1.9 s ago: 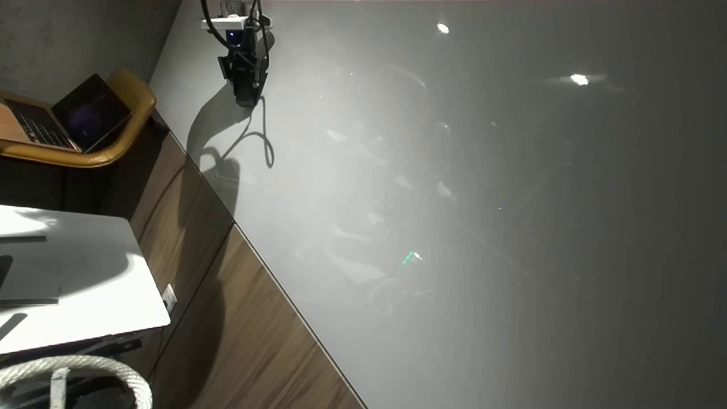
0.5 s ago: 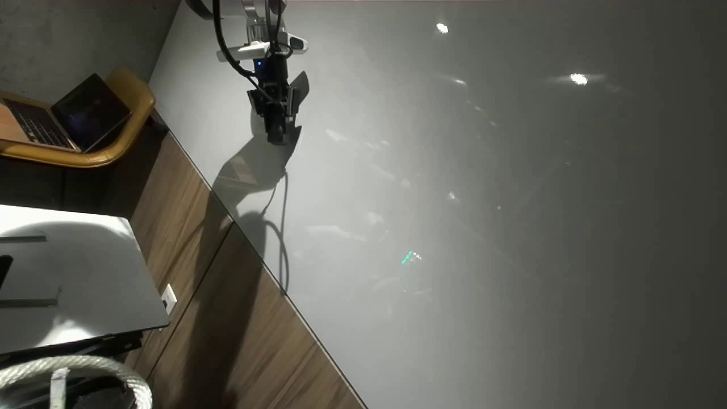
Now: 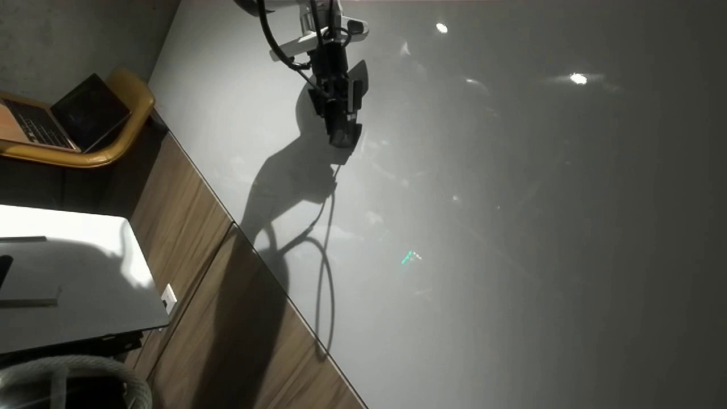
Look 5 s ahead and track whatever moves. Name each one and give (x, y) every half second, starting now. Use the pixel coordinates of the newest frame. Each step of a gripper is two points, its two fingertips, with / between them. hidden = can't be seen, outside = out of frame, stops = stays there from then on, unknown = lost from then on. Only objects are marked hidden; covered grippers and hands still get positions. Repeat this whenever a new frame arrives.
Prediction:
black whiteboard eraser: (338, 120) (346, 114) (339, 111) (328, 106) (315, 97) (315, 91) (316, 84) (297, 95) (243, 141) (195, 183) (177, 200)
gripper: (350, 133)/(333, 135) (359, 126)/(342, 128) (358, 127)/(341, 129) (337, 116)/(320, 117) (326, 111)/(310, 112) (323, 94)/(307, 95) (328, 77)/(312, 80) (319, 105)/(301, 105) (236, 159)/(217, 152) (189, 199)/(172, 189) (166, 221)/(152, 208)

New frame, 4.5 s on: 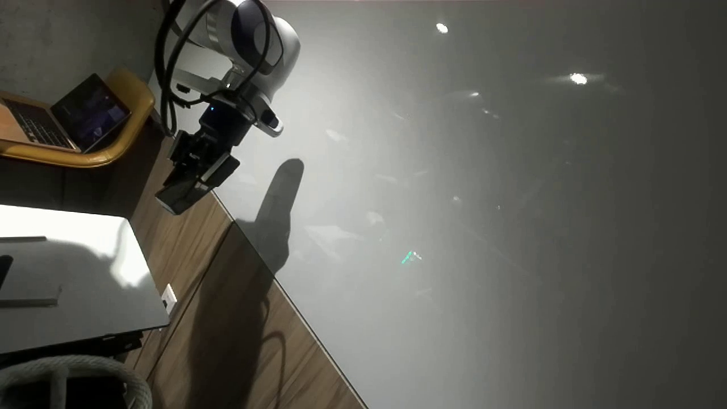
black whiteboard eraser: (192, 186) (175, 201) (159, 215) (143, 229) (128, 241) (120, 248) stops
gripper: (188, 201)/(171, 190) (165, 222)/(151, 209) (146, 237)/(134, 221) (133, 245)/(121, 229) (117, 257)/(106, 240) (108, 264)/(97, 246) (113, 269)/(97, 242) (119, 273)/(102, 241) (127, 268)/(109, 237) (123, 251)/(105, 219) (121, 253)/(103, 220)

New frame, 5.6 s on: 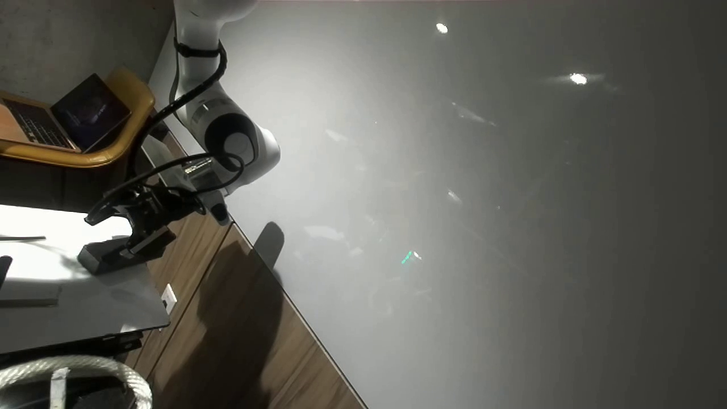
gripper: (105, 262)/(88, 227) (99, 262)/(82, 227) (97, 257)/(77, 221) (96, 255)/(75, 219) (96, 255)/(75, 220) (113, 252)/(93, 217) (154, 220)/(130, 190) (199, 183)/(172, 157) (215, 156)/(186, 133) stops

